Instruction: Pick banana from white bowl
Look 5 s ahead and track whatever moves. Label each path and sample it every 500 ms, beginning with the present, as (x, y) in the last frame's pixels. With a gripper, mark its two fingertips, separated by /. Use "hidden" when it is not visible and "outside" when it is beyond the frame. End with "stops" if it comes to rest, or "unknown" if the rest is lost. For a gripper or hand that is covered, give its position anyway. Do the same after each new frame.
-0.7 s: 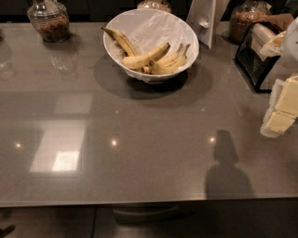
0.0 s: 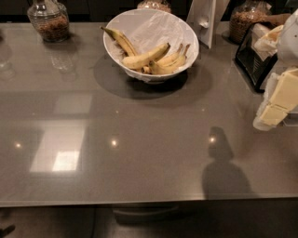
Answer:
robot gripper with cream fingers: (260, 126)/(256, 46) (232, 105)/(230, 32) (203, 87)/(205, 22) (174, 71)/(179, 16) (144, 55)/(154, 9) (140, 55)/(152, 14) (133, 54)/(148, 18) (126, 53)/(143, 23) (125, 55)/(141, 28) (126, 59)/(141, 34) (128, 63)/(142, 38)

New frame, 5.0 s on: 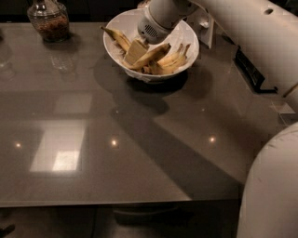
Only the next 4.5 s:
yellow banana: (146, 57) (146, 57) (146, 57) (146, 57) (146, 57) (147, 57) (149, 56) (152, 54) (155, 53) (160, 53)
robot gripper with cream fingers: (128, 63)/(142, 38) (131, 65)/(143, 40) (135, 68)/(142, 43) (135, 69)/(142, 45) (134, 69)/(141, 49) (134, 69)/(140, 53) (137, 67)/(141, 52) (140, 63)/(144, 49) (142, 60)/(146, 46) (146, 60)/(150, 46)

